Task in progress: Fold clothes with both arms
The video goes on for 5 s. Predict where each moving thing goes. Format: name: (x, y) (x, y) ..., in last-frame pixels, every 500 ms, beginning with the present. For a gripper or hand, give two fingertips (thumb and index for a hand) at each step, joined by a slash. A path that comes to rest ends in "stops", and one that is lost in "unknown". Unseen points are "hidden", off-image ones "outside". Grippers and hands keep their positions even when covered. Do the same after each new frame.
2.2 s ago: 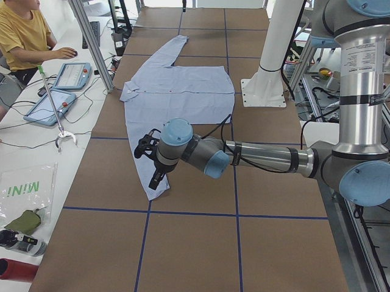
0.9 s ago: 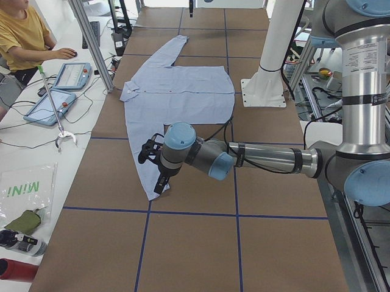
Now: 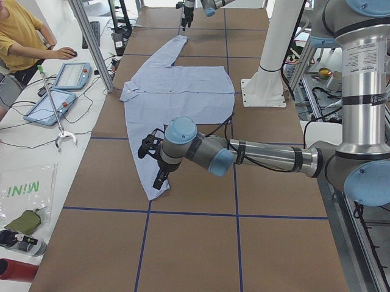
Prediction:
robot's left gripper: (158, 186)/(168, 167) (158, 182)/(167, 163) (158, 181)/(167, 162) (158, 180)/(167, 162) (158, 180)/(167, 161) (158, 179)/(167, 161) (158, 179)/(167, 161) (158, 179)/(167, 161) (158, 179)/(168, 161) (152, 177)/(161, 159) (150, 178)/(157, 162)
robot's right gripper: (184, 31)/(189, 28) (183, 36)/(188, 33) (185, 38)/(189, 35) (186, 38)/(187, 37) (185, 35)/(185, 35) (171, 36)/(171, 36) (161, 51)/(161, 51) (158, 74)/(158, 74) (160, 84)/(160, 84) (158, 88)/(163, 87) (157, 89)/(168, 88)

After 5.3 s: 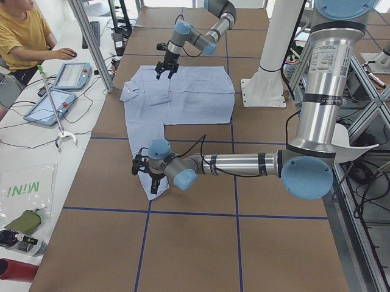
light blue shirt: (172, 108) (172, 108) (173, 107) (173, 105) (174, 103) (176, 100) (177, 97) stops
robot's left gripper: (155, 190)/(159, 174) (162, 194)/(163, 182) (163, 190)/(163, 189) (160, 169)/(160, 169) (157, 113)/(157, 113) (167, 76)/(167, 76) (166, 63)/(166, 63) (171, 63)/(170, 61) (177, 64)/(174, 54) (185, 77)/(184, 65) (185, 83)/(184, 71)
robot's right gripper: (158, 79)/(169, 79) (161, 75)/(171, 74) (161, 75)/(171, 74) (161, 69)/(171, 69) (164, 52)/(173, 52) (170, 40)/(177, 39) (173, 36)/(179, 34) (174, 37)/(180, 34) (180, 42)/(187, 40) (203, 59)/(210, 56) (219, 68)/(226, 64)

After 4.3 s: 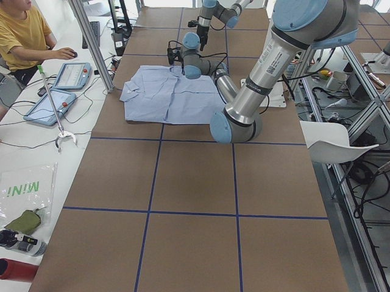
robot's left gripper: (183, 72)/(181, 61) (185, 82)/(184, 70) (185, 85)/(183, 73) (185, 86)/(183, 74) (185, 86)/(183, 74) (185, 87)/(183, 75) (185, 89)/(184, 77) (202, 100)/(199, 89) (220, 115)/(216, 105) (226, 119)/(222, 111) (228, 123)/(224, 115)
robot's right gripper: (194, 53)/(200, 51) (217, 66)/(224, 63) (220, 69)/(226, 65) (220, 69)/(226, 65) (219, 69)/(225, 65) (220, 69)/(224, 66) (222, 67)/(222, 67) stops

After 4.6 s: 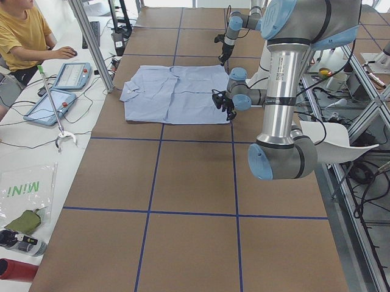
light blue shirt: (179, 96) (179, 96) (179, 96) (179, 95) (179, 95) (179, 94) (179, 94) (175, 93) (171, 92) (167, 92) (165, 93)
robot's left gripper: (227, 120)/(223, 112) (228, 123)/(224, 116) (228, 125)/(225, 119) (227, 123)/(226, 122) (228, 121)/(228, 121) (231, 113)/(231, 113) (224, 102)/(224, 102) (214, 95)/(214, 95) (206, 93)/(206, 93) (197, 97)/(197, 97) (191, 92)/(191, 92)
robot's right gripper: (222, 66)/(222, 66) (222, 66)/(222, 66) (222, 66)/(222, 66) (222, 66)/(223, 66) (223, 65)/(223, 65) (227, 61)/(228, 61) (224, 57)/(224, 57) (218, 49)/(218, 49) (212, 43)/(212, 43) (207, 39)/(207, 39) (204, 37)/(204, 37)

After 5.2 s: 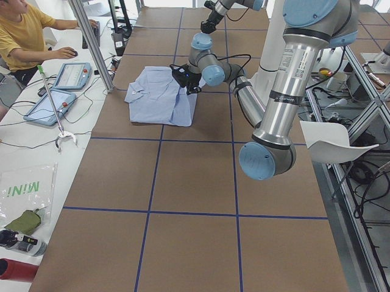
hand on the left: (91, 26)/(97, 24) (57, 26)/(60, 26) (23, 26)/(22, 27) (2, 26)/(0, 28) (2, 26)/(0, 28) (2, 26)/(0, 27) (2, 26)/(0, 27) (3, 25)/(0, 27) (9, 20)/(7, 19) (14, 16)/(13, 11) (16, 15)/(15, 9)
robot's left gripper: (188, 94)/(188, 94) (174, 98)/(174, 98) (157, 103)/(157, 103) (143, 110)/(143, 110) (135, 112)/(135, 112) (132, 115)/(132, 115) (132, 116)/(131, 115) (132, 116)/(131, 114) (133, 118)/(132, 117) stops
robot's right gripper: (200, 38)/(200, 38) (185, 42)/(185, 42) (171, 45)/(171, 45) (160, 51)/(160, 51) (157, 55)/(157, 55) (154, 58)/(154, 58) (150, 60)/(155, 60) (155, 57)/(160, 58) (179, 61)/(185, 61) (181, 65)/(188, 65) (181, 67)/(187, 67)

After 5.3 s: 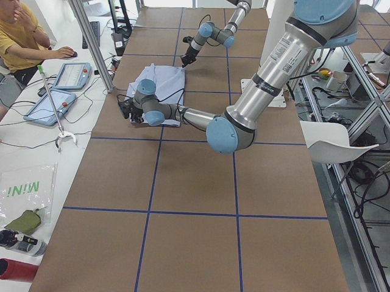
light blue shirt: (157, 96) (172, 89) (187, 83) (202, 81) (208, 80) (208, 80) (208, 80) (208, 80) (208, 80) (203, 82) (193, 87)
hand on the left: (16, 15)/(15, 10) (16, 16)/(15, 10) (16, 16)/(15, 10) (15, 20)/(12, 17) (15, 23)/(11, 21) (15, 24)/(11, 22) (16, 25)/(11, 24) (16, 26)/(11, 25) (17, 27)/(12, 26) (19, 28)/(14, 28) (23, 29)/(19, 30)
robot's left gripper: (133, 120)/(133, 119) (134, 119)/(133, 117) (138, 113)/(137, 111) (156, 102)/(155, 100) (186, 103)/(183, 99) (201, 107)/(198, 102) (205, 108)/(201, 103) (205, 109)/(201, 103) (203, 108)/(202, 107) (193, 107)/(193, 107) (156, 105)/(156, 105)
robot's right gripper: (182, 67)/(184, 68) (189, 63)/(189, 63) (224, 59)/(224, 59) (248, 58)/(250, 55) (227, 50)/(236, 46) (198, 43)/(208, 39) (192, 43)/(201, 40) (192, 45)/(201, 41) stops

